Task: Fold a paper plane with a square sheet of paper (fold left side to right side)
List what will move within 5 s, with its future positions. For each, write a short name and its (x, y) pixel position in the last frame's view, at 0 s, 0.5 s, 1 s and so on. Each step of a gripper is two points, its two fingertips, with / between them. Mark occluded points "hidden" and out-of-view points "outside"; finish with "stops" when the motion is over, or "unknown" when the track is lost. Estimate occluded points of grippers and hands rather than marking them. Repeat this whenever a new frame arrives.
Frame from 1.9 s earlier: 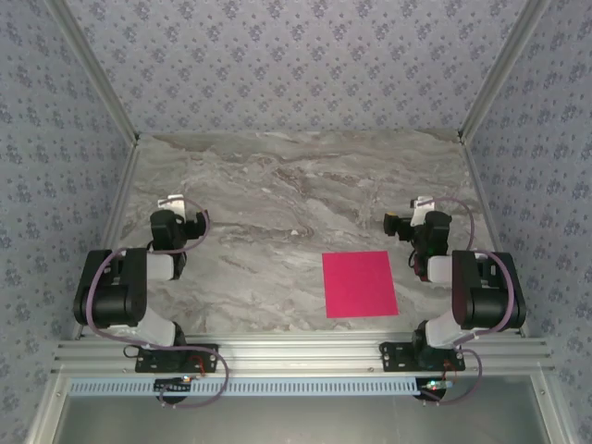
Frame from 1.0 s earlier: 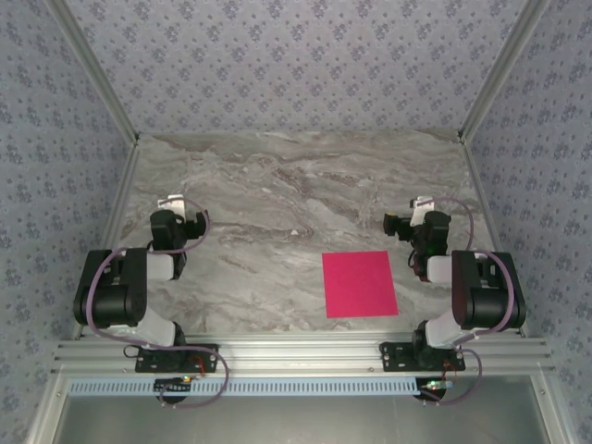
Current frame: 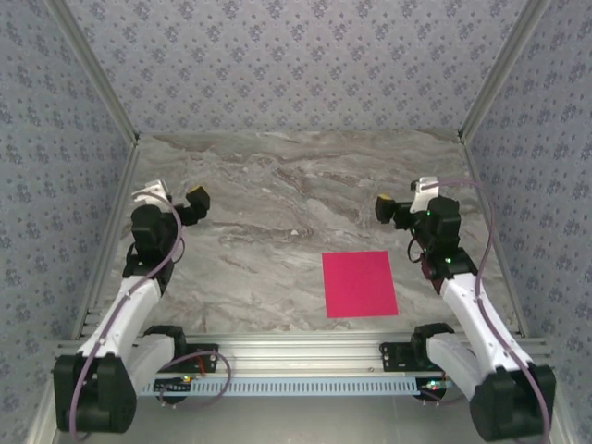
red square paper sheet: (359, 284) (359, 284) (359, 284) (346, 275) (329, 265) (315, 257) (310, 254) stops
robot's left gripper: (172, 197)/(200, 187) (250, 246)/(272, 237) (268, 243)/(291, 234) (268, 239)/(292, 231) (259, 239)/(285, 232) (251, 247)/(273, 235) (277, 263)/(294, 249) (285, 269)/(305, 256) (283, 270)/(303, 257) stops
robot's right gripper: (382, 196)/(416, 195) (357, 277)/(389, 276) (350, 293)/(383, 289) (344, 290)/(377, 286) (316, 270)/(348, 267) (292, 250)/(323, 249) (317, 234)/(348, 235) (313, 240)/(343, 241) (307, 243)/(337, 243) (304, 246)/(334, 245) (304, 246)/(332, 246)

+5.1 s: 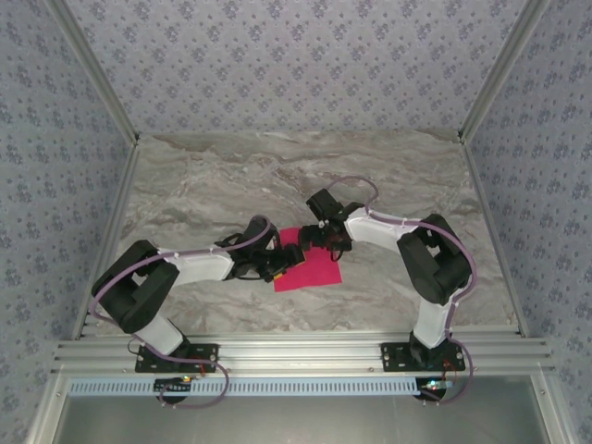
robot's left gripper: (285, 271)/(302, 260) (285, 271)/(302, 261) (286, 271)/(303, 261) (286, 270)/(303, 260) (272, 274)/(289, 262) (273, 277)/(290, 265) (272, 278)/(290, 266) (274, 277)/(291, 266) (275, 277)/(292, 265) (277, 276)/(295, 264) (283, 274)/(297, 265)
robot's right gripper: (303, 246)/(332, 246) (303, 247)/(327, 247) (301, 248)/(317, 249) (301, 248)/(318, 250) (296, 243)/(317, 243) (296, 231)/(323, 228) (293, 240)/(321, 236) (286, 250)/(312, 247) (291, 248)/(314, 248) (292, 251)/(310, 253) (289, 249)/(307, 252)

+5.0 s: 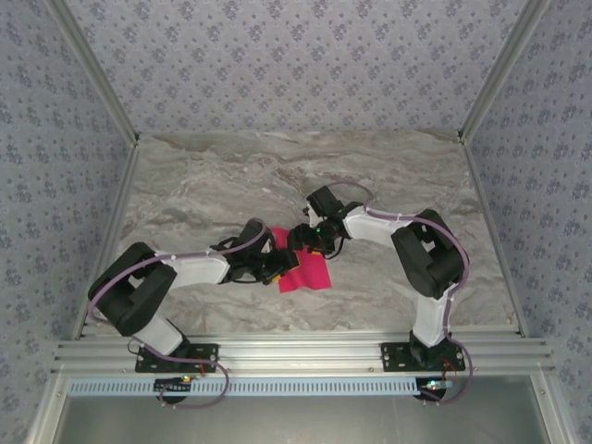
red square paper sheet: (301, 258) (296, 254) (295, 245) (305, 217) (310, 214) (316, 204) (317, 198) (307, 198) (308, 211) (298, 243) (298, 250)
robot's left gripper: (284, 274)/(297, 265) (286, 270)/(291, 268) (289, 252)/(291, 250) (297, 225)/(299, 224) (296, 230)/(299, 228) (248, 211)/(261, 201) (255, 188)/(261, 196) (273, 193)/(274, 198) (281, 208)/(281, 208) (280, 240)/(280, 240) (276, 237)/(279, 236)
robot's right gripper: (289, 249)/(307, 252) (293, 243)/(311, 246) (327, 233)/(340, 242) (326, 212)/(331, 222) (321, 214)/(322, 215) (330, 194)/(330, 194) (332, 204)/(332, 203) (338, 192)/(338, 192) (339, 210)/(346, 208) (339, 250)/(346, 252) (317, 258)/(323, 261)

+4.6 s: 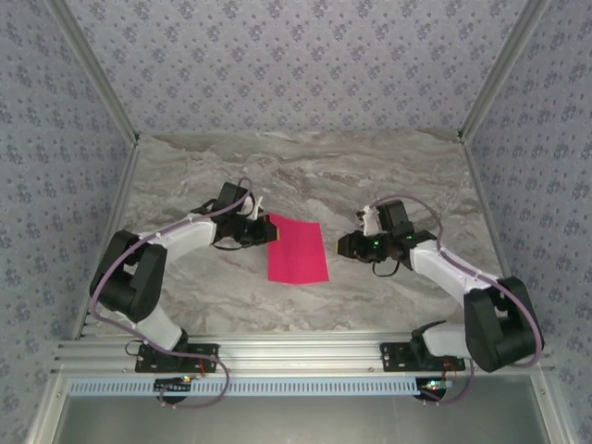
red square paper sheet: (296, 250) (299, 251) (302, 251) (305, 250) stops
robot's left gripper: (278, 238)/(278, 238) (275, 238)/(282, 235) (289, 236)/(299, 229) (292, 238)/(303, 230) (294, 237)/(300, 232) (292, 238)/(300, 232) (286, 247)/(300, 240) (289, 253)/(301, 249) stops
robot's right gripper: (335, 250)/(341, 252) (316, 258)/(322, 260) (317, 259)/(323, 261) (320, 244)/(328, 249) (307, 236)/(315, 241) (306, 244)/(307, 244) (315, 253)/(315, 253) (315, 251)/(319, 253) (338, 238)/(348, 241) (349, 249)/(360, 252) (349, 253)/(360, 255)

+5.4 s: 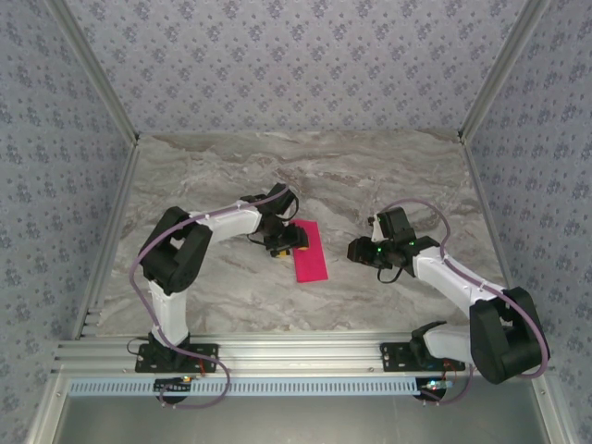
robot's left gripper: (289, 254)/(304, 249) (289, 254)/(304, 249) (289, 254)/(304, 249) (289, 254)/(304, 249) (289, 254)/(305, 249) (289, 238)/(305, 233) (310, 241)/(316, 239) (301, 250)/(306, 248) (287, 242)/(293, 240) (298, 238)/(302, 236) (297, 237)/(301, 235)
robot's right gripper: (349, 254)/(359, 257) (345, 255)/(356, 257) (331, 257)/(331, 257) (319, 257)/(319, 257) stops

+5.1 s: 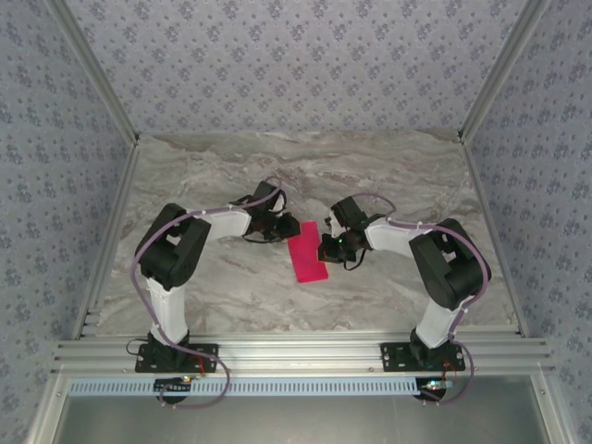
robot's left gripper: (294, 234)/(298, 233) (290, 223)/(294, 221) (286, 219)/(292, 217) (300, 242)/(305, 240) (300, 244)/(305, 242) (300, 244)/(305, 242) (294, 249)/(301, 247) (298, 248)/(305, 246) (302, 259)/(309, 257) (305, 278)/(311, 277) (301, 290)/(308, 290)
robot's right gripper: (320, 261)/(320, 261) (318, 260)/(318, 260) (318, 260)/(318, 260) (317, 259)/(317, 259) (315, 250)/(315, 250) (309, 232)/(309, 233) stops

